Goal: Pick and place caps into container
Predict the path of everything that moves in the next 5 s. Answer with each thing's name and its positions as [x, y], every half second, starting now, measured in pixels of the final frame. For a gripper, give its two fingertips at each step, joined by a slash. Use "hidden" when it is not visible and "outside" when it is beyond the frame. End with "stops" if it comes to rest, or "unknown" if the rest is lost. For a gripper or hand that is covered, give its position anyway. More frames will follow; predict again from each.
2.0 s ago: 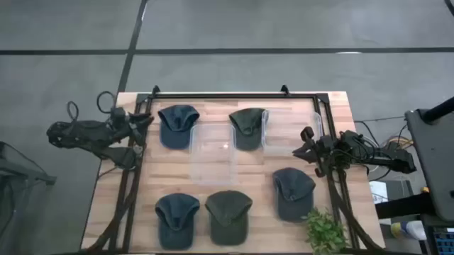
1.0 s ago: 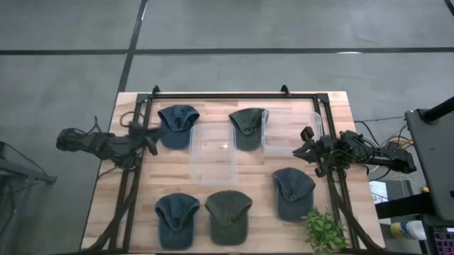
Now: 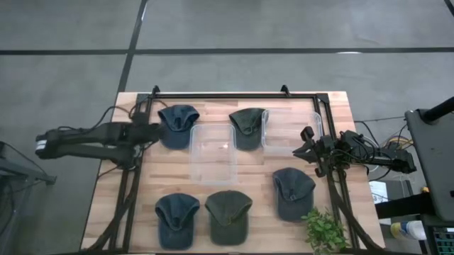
blue baseball cap: [177, 126] [177, 126] [177, 126] [177, 126] [176, 126] [176, 126] [179, 127] [180, 127] [181, 122] [175, 95] [170, 67]
robot's left gripper: [156, 125]/[161, 125] [162, 127]/[167, 127] [164, 127]/[169, 127] [157, 123]/[162, 123] [159, 127]/[164, 127] [162, 131]/[167, 130] [161, 128]/[165, 128] [167, 130]/[172, 130] [169, 129]/[169, 129] [157, 91]/[158, 91] [161, 77]/[161, 77]

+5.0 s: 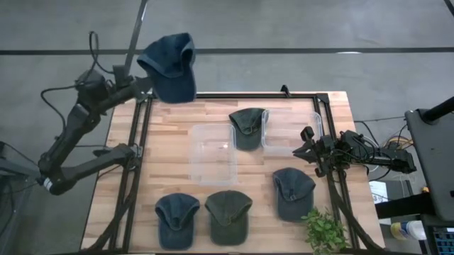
blue baseball cap: [170, 67] [162, 84] [154, 101] [151, 84] [154, 70] [174, 84] [206, 115] [213, 137] [214, 144] [215, 147] [216, 148]
robot's left gripper: [161, 77]/[161, 77] [163, 94]/[163, 94] [152, 102]/[151, 102] [155, 92]/[155, 92] [161, 75]/[161, 75] [177, 97]/[177, 97] [197, 117]/[197, 117] [199, 138]/[199, 138] [201, 146]/[201, 146] stops

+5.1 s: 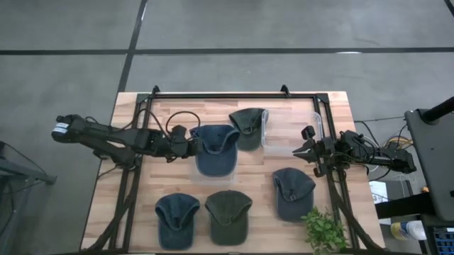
blue baseball cap: [216, 149] [216, 148] [216, 149] [215, 152] [214, 154] [214, 157] stops
robot's left gripper: [201, 149]/[202, 149] [201, 148]/[202, 147] [201, 148]/[202, 148] [199, 149]/[204, 148] [200, 149]/[204, 148] [194, 155]/[199, 154] [194, 155]/[198, 157] [170, 197]/[176, 197] [148, 215]/[155, 217] [149, 226]/[156, 228] [156, 228]/[162, 230]

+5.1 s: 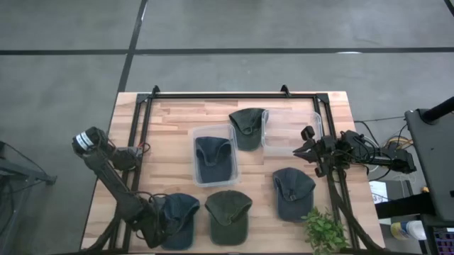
blue baseball cap: [177, 220] [177, 220] [178, 220] [176, 219] [176, 215] [182, 211] [152, 222] [157, 226] [198, 193] [215, 157] [217, 143]
robot's left gripper: [156, 227]/[162, 229] [163, 231]/[169, 233] [163, 231]/[169, 233] [167, 232]/[167, 233] [156, 225]/[156, 225] [182, 217]/[182, 217] [174, 253]/[174, 253] [163, 247]/[163, 247] [208, 197]/[208, 197] [220, 158]/[220, 158] [209, 153]/[209, 153]

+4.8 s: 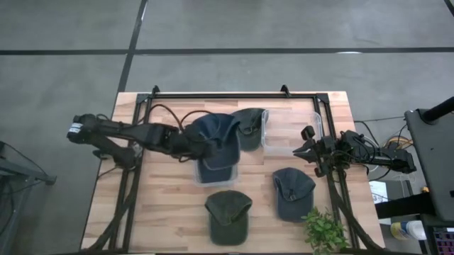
blue baseball cap: [217, 140] [216, 146] [215, 150] [216, 151] [216, 148] [216, 149] [214, 154] stops
robot's left gripper: [209, 152]/[209, 152] [209, 157]/[209, 157] [205, 160]/[205, 160] [205, 159]/[206, 159] [207, 156]/[208, 156] [206, 155]/[211, 156] [204, 166]/[209, 166] [212, 155]/[216, 155] [202, 151]/[207, 152] [204, 153]/[209, 154] [215, 142]/[220, 144]

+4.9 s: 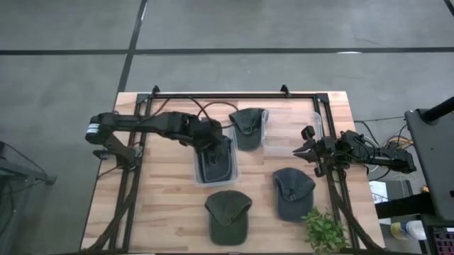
robot's left gripper: [213, 147]/[218, 148] [215, 152]/[220, 154] [208, 169]/[212, 172] [193, 157]/[198, 160] [184, 151]/[188, 153] [178, 150]/[181, 152] [175, 150]/[179, 152] [177, 152]/[180, 154] stops
robot's right gripper: [294, 154]/[294, 152] [294, 154]/[294, 152] [295, 154]/[294, 153] [314, 157]/[312, 155] [317, 162]/[316, 161] [323, 170]/[323, 170] [320, 167]/[320, 167] [319, 176]/[320, 175] [319, 191]/[320, 190] [317, 198]/[318, 197] [313, 198]/[318, 194]

